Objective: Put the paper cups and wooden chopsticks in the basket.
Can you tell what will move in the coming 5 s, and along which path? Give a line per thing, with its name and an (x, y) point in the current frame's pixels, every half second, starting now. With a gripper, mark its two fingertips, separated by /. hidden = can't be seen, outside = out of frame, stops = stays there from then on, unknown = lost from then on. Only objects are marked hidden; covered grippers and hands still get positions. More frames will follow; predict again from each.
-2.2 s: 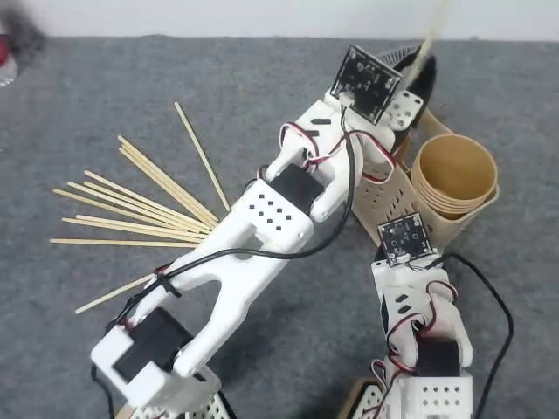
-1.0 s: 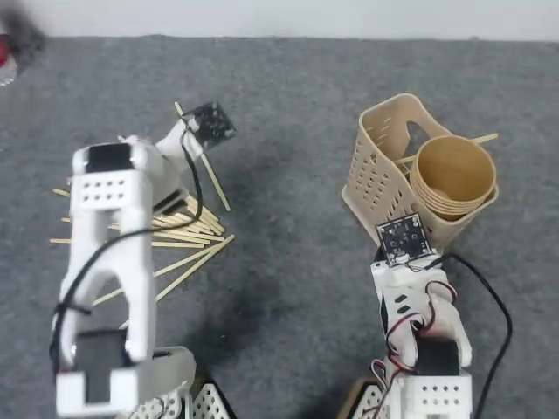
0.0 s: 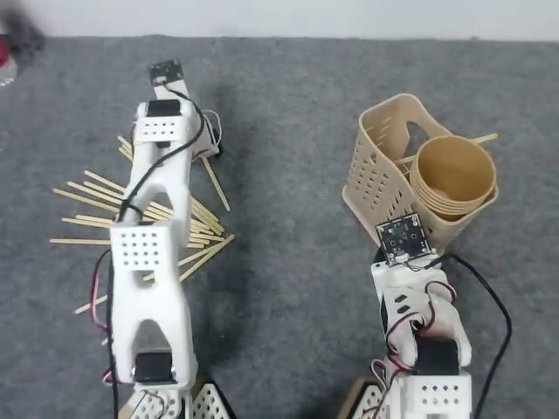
wooden chopstick: (203, 156) (203, 138) (249, 94) (307, 59) (341, 64) (375, 69) (384, 88) (387, 110) (409, 119) stops
left gripper: (192, 157)/(220, 152) (198, 136)/(212, 134) (247, 73)/(257, 74) (306, 26)/(318, 28) (339, 45)/(350, 46) (371, 63)/(381, 64) (375, 75)/(397, 79) (372, 85)/(409, 94) (222, 103)/(271, 100) (151, 165)/(188, 158) (130, 191)/(160, 178)

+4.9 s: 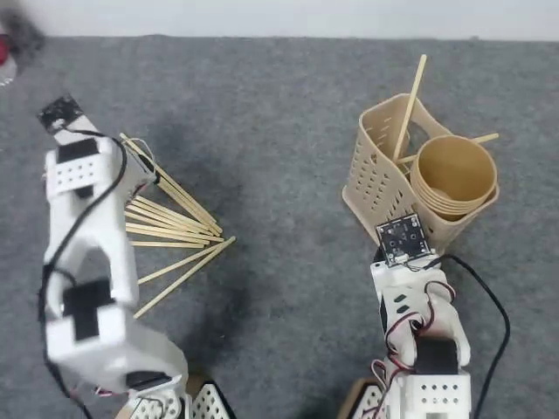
wooden chopstick: (169, 178) (169, 178) (169, 178) (165, 188) (161, 197) (196, 174) (292, 98) (377, 78) (409, 85) (423, 126) (433, 147)
wooden chopstick: (171, 187) (171, 187) (171, 187) (167, 194) (162, 201) (196, 178) (289, 101) (375, 81) (406, 86) (403, 101) (403, 105)
wooden chopstick: (169, 191) (169, 191) (169, 191) (160, 199) (152, 206) stops
left gripper: (127, 192)/(158, 178) (141, 187)/(168, 177) (154, 185)/(194, 168) (152, 188)/(176, 178) (150, 191)/(159, 188) (183, 161)/(193, 158) (283, 73)/(295, 72) (375, 35)/(387, 36) (411, 38)/(424, 43) (374, 57)/(398, 66) (278, 109)/(304, 116)

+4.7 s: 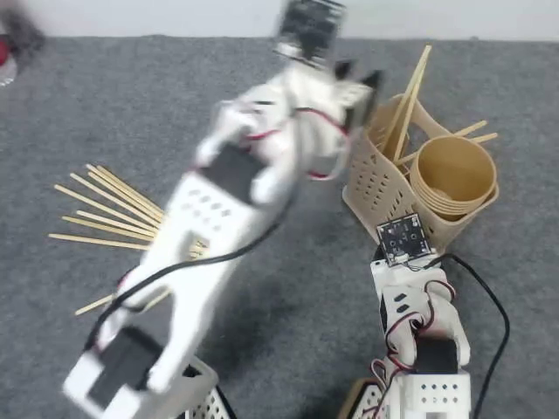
wooden chopstick: (152, 206) (152, 206) (152, 206) (152, 206) (152, 206) (152, 206) (151, 208) (144, 219) (140, 216) (143, 191) (148, 164)
wooden chopstick: (141, 203) (141, 203) (141, 203) (141, 203) (141, 203) (141, 203) (141, 206) (137, 216) (135, 213) (138, 188) (143, 161)
wooden chopstick: (145, 211) (145, 211) (145, 211) (145, 211) (145, 211) (145, 211) (144, 213) (141, 223) (140, 220) (145, 204) (157, 198)
left gripper: (349, 61)/(381, 72) (231, 141)/(252, 146) (112, 221)/(123, 220) (113, 209)/(141, 196) (113, 201)/(163, 175) (111, 204)/(161, 177) (110, 208)/(152, 189) (112, 211)/(135, 201) (116, 202)/(126, 198) (121, 175)/(131, 170) (125, 142)/(136, 137)

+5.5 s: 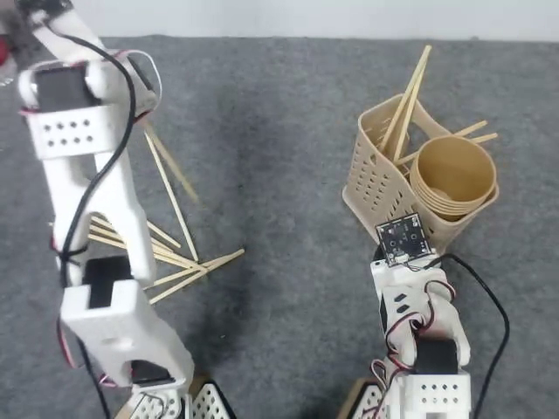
wooden chopstick: (152, 136) (252, 68) (395, 54) (395, 82) (396, 110) (396, 116) stops
wooden chopstick: (148, 134) (248, 66) (397, 54) (399, 83) (400, 111) (400, 117) stops
wooden chopstick: (169, 192) (174, 199) (174, 199) (174, 199) (174, 199) (174, 199) (174, 199) (174, 199) (172, 201) (183, 197) (287, 132)
left gripper: (129, 109)/(141, 105) (232, 19)/(246, 19) (398, 0)/(412, 0) (401, 31)/(434, 41) (403, 62)/(455, 82) (237, 83)/(278, 85) (120, 160)/(159, 143) (155, 201)/(196, 184) (157, 204)/(186, 193) (179, 196)/(188, 193) (285, 125)/(295, 124)

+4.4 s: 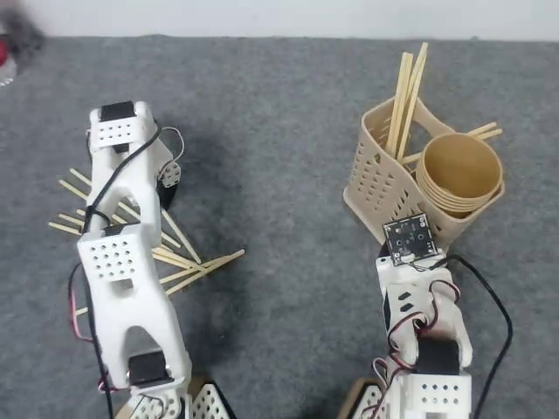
wooden chopstick: (162, 210) (267, 145) (371, 80) (418, 72) (413, 99) (411, 110) stops
wooden chopstick: (125, 208) (125, 208) (125, 208) (125, 208) (125, 208) (125, 208) (125, 208) (125, 208) (118, 216) (133, 225) (176, 150)
wooden chopstick: (116, 216) (116, 216) (116, 216) (116, 216) (116, 216) (116, 216) (116, 216) (116, 216) (114, 219) (128, 227) (171, 150)
left gripper: (157, 210)/(166, 207) (264, 139)/(274, 138) (370, 69)/(381, 69) (408, 58)/(423, 62) (359, 63)/(397, 70) (183, 98)/(224, 88) (104, 191)/(138, 172) (94, 209)/(123, 191) (98, 214)/(108, 207) (115, 222)/(125, 216) (155, 133)/(166, 126)

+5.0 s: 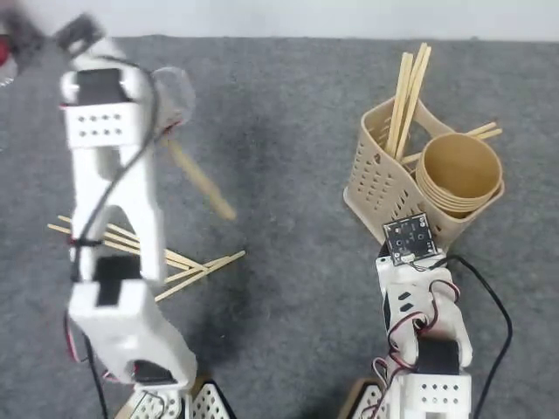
wooden chopstick: (176, 150) (298, 65) (390, 83) (486, 85) (492, 78) stops
wooden chopstick: (171, 150) (294, 63) (387, 83) (240, 111) (244, 114) (244, 114) (244, 114) (244, 114) (244, 114) (244, 115) (244, 121)
left gripper: (155, 133)/(166, 126) (285, 38)/(297, 36) (388, 32)/(399, 35) (390, 58)/(416, 64) (289, 38)/(314, 38) (220, 88)/(243, 96) (185, 116)/(202, 131) (191, 117)/(204, 141) (195, 114)/(205, 142) (197, 118)/(205, 140) (196, 125)/(202, 142)

